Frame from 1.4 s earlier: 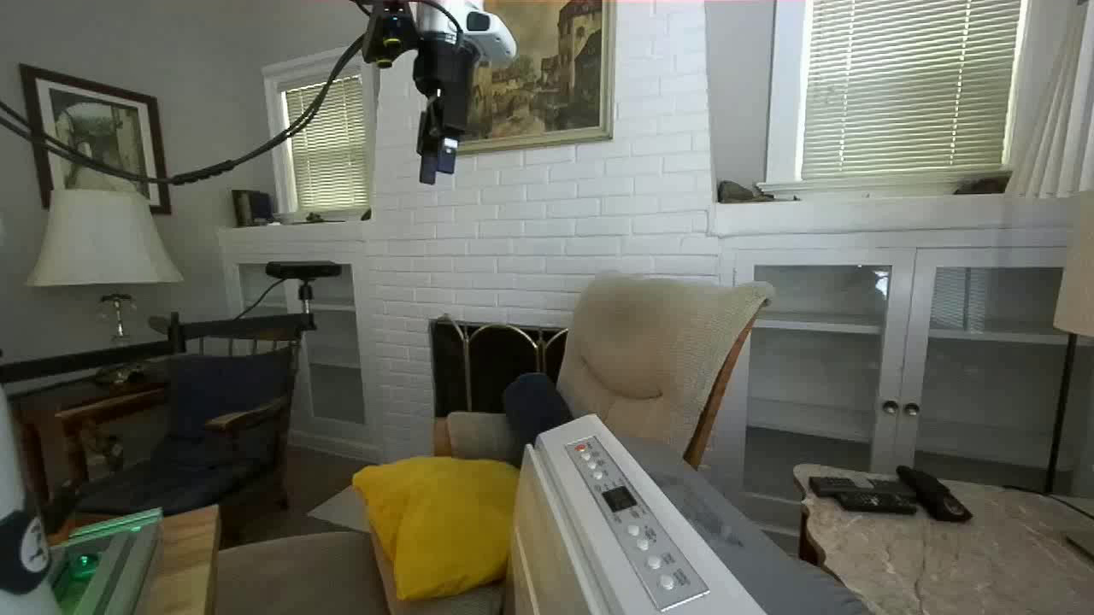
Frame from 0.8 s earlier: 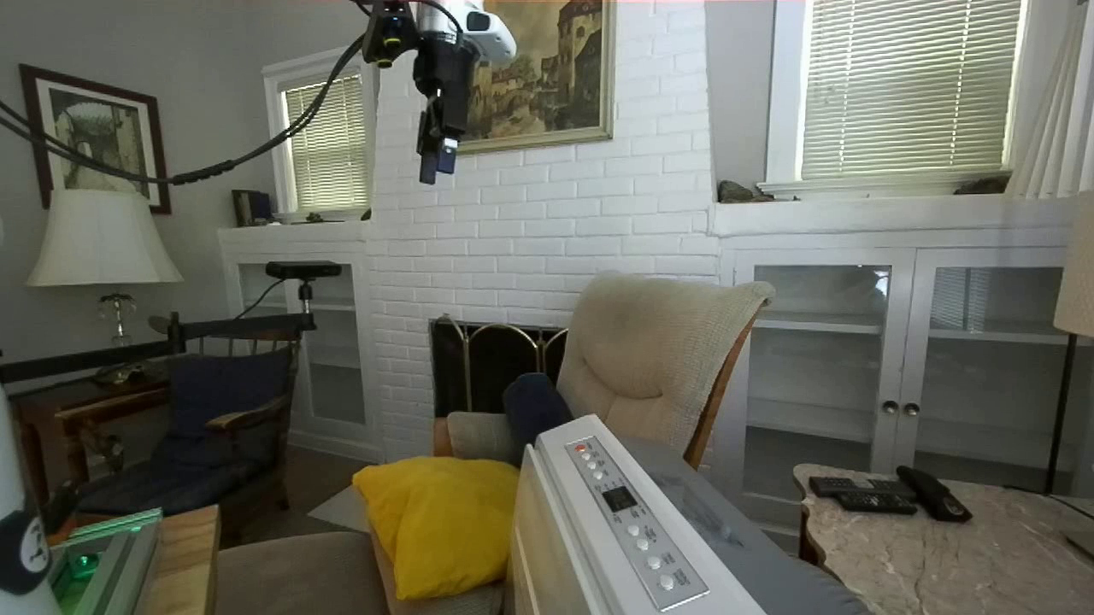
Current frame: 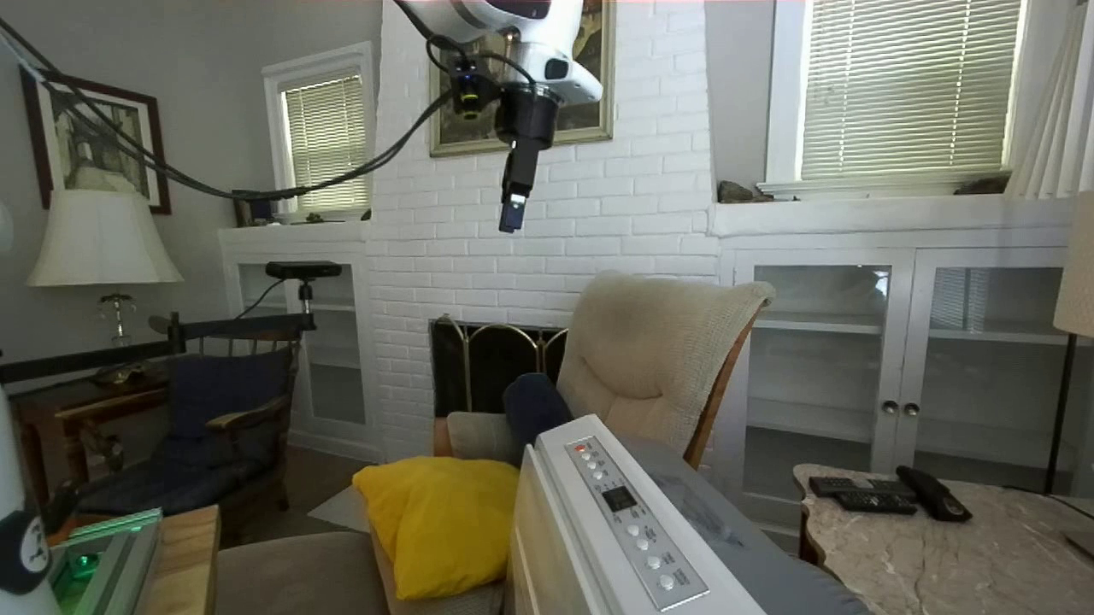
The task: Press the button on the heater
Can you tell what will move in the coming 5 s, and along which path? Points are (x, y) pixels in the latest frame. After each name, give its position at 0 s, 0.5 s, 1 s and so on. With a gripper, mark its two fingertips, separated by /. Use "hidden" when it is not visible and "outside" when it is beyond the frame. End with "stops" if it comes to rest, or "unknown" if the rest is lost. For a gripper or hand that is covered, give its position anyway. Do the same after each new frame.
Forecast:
gripper: (513, 227)/(508, 232) (558, 279)/(567, 279) (603, 338)/(630, 335) (613, 384)/(656, 375) (621, 397)/(666, 385) (636, 414)/(689, 401) (643, 479)/(696, 467) (654, 499)/(669, 495) (675, 511)/(675, 511) (671, 539)/(671, 538) (659, 550)/(659, 550)

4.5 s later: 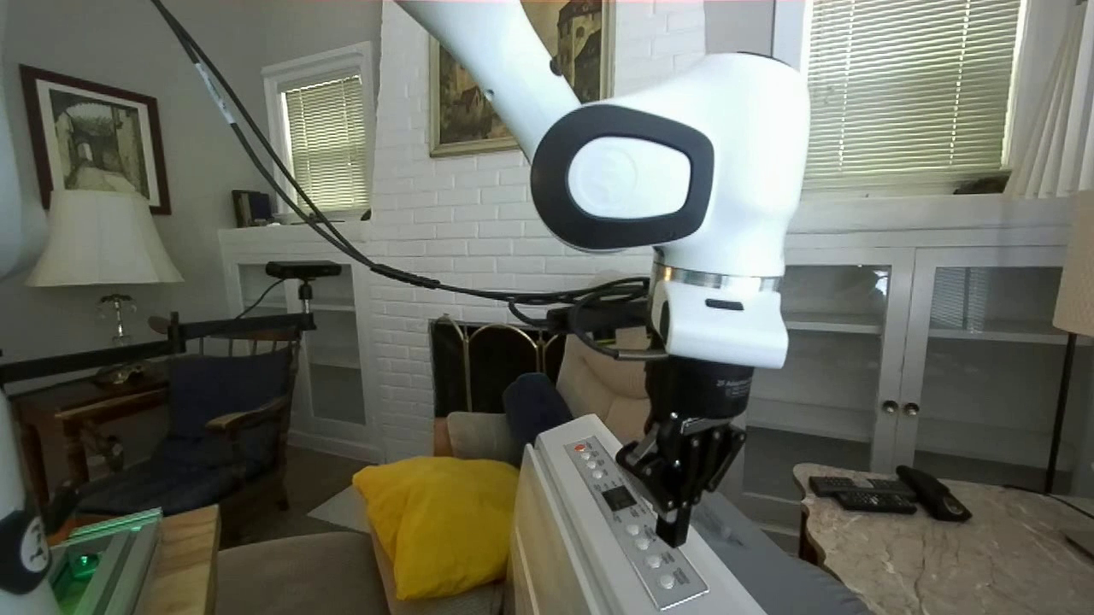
gripper: (670, 540)/(671, 540) (657, 551)/(658, 550) (648, 562)/(649, 561) (647, 562)/(648, 562) (646, 569)/(646, 569) (652, 573)/(652, 573) (651, 577)/(652, 577) (654, 581)/(654, 580) (653, 582)/(654, 581) (657, 572)/(657, 572) (654, 549)/(667, 539)

